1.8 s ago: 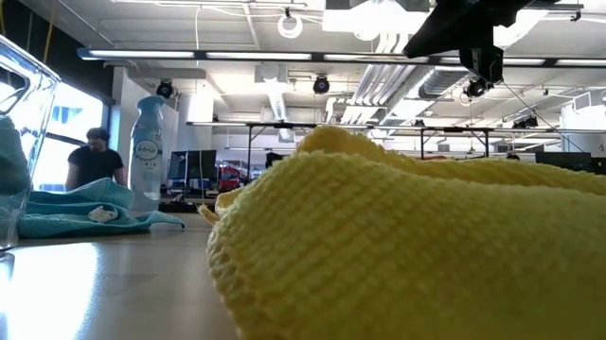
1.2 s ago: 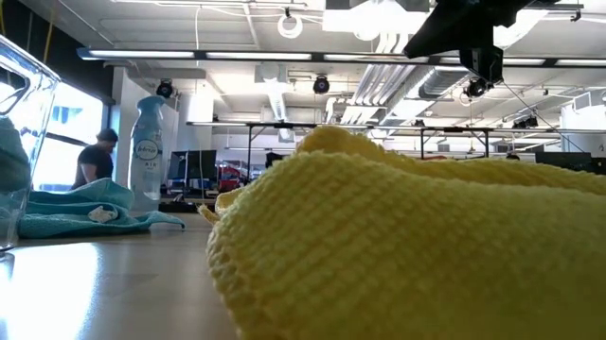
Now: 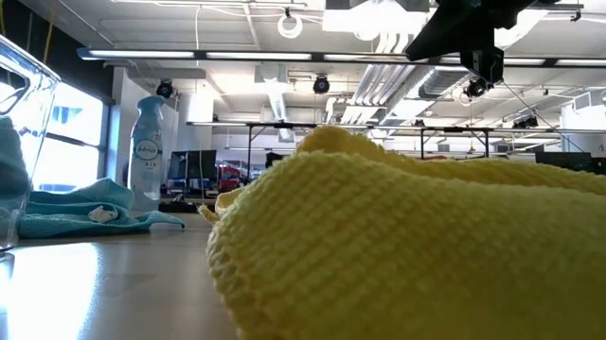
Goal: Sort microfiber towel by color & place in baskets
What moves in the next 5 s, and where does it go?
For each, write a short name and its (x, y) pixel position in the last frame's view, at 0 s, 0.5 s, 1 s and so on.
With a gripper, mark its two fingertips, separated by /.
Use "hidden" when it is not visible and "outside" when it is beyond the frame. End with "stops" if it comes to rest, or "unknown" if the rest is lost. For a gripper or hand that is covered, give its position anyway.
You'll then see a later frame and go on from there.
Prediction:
teal microfiber towel: (9, 161) (9, 159) (9, 155) (9, 136) (9, 135) hidden hidden hidden hidden hidden hidden
clear plastic basket: (17, 142) (17, 142) (17, 142) (17, 142) (17, 142) (16, 142) (8, 138) stops
robot's left gripper: outside outside outside outside outside outside outside outside (51, 22)/(47, 4) (70, 28)/(61, 12) (70, 26)/(61, 9)
robot's right gripper: (409, 72)/(409, 72) (409, 72)/(409, 72) (408, 73)/(408, 73) (405, 76)/(405, 76) (405, 76)/(405, 76) (405, 76)/(405, 76) (405, 76)/(405, 76) (391, 61)/(392, 65) (328, 118)/(339, 125) (327, 207)/(340, 206) (336, 199)/(337, 199)

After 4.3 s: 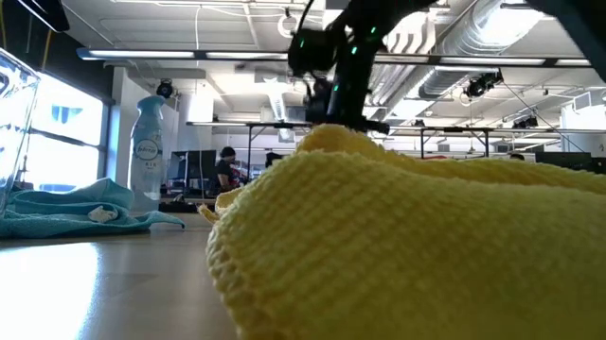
yellow microfiber towel: hidden hidden hidden (406, 102) (428, 109) (416, 143) (419, 170) hidden hidden hidden hidden
robot's left gripper: (68, 26)/(60, 10) (69, 27)/(60, 11) (78, 24)/(69, 9) (112, 36)/(109, 24) (173, 57)/(180, 48) (202, 63)/(213, 54) (216, 67)/(229, 58) (218, 73)/(231, 65) (217, 74)/(229, 65) (217, 73)/(227, 66) (209, 79)/(214, 72)
robot's right gripper: (323, 178)/(336, 179) (334, 219)/(339, 219) (339, 126)/(339, 126) (404, 37)/(404, 37) (407, 53)/(407, 53) (431, 101)/(431, 101) (416, 165)/(416, 165) (408, 210)/(410, 210) (405, 200)/(413, 200) (423, 134)/(431, 137) (417, 101)/(418, 102)

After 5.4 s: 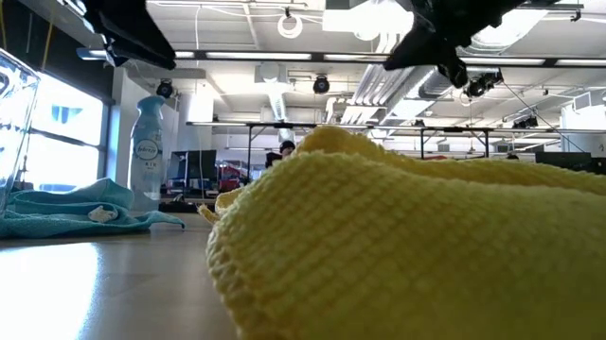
robot's left gripper: (177, 66)/(177, 59) (153, 69)/(153, 67) (166, 48)/(166, 48) (177, 49)/(177, 49) (156, 48)/(156, 48) (239, 89)/(239, 89) (315, 103)/(318, 101) (333, 164)/(343, 162) (326, 189)/(335, 187) (320, 187)/(330, 186) (320, 205)/(329, 205)
robot's right gripper: (385, 80)/(385, 80) (346, 86)/(346, 86) (414, 133)/(414, 133) (411, 147)/(411, 147) (418, 163)/(418, 163) stops

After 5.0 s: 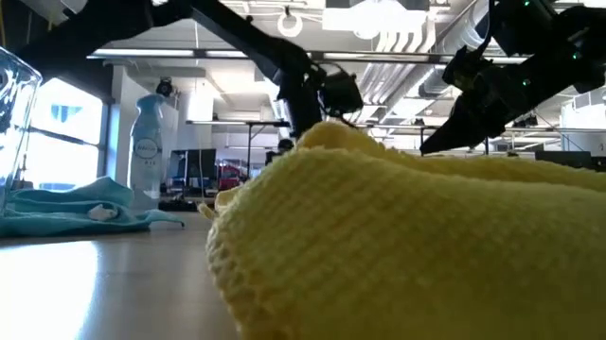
teal microfiber towel: hidden hidden hidden hidden hidden (204, 63) (145, 19) hidden hidden hidden hidden
robot's left gripper: (320, 205)/(329, 205) (318, 220)/(320, 219) (312, 224)/(329, 222) (308, 238)/(309, 238) (280, 115)/(280, 115) (197, 2)/(197, 2) outside outside outside outside outside

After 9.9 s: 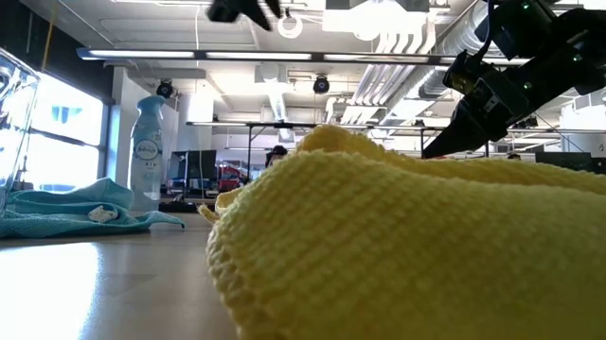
robot's left gripper: (269, 32)/(277, 23) (323, 95)/(333, 89) (342, 144)/(354, 140) (320, 185)/(331, 184) (276, 166)/(284, 162) (256, 129)/(261, 121) (254, 125)/(259, 116) stops
robot's right gripper: (420, 167)/(420, 167) (420, 167)/(420, 167) (420, 166)/(420, 166) (414, 152)/(414, 152) (445, 80)/(445, 80) outside outside outside outside outside outside

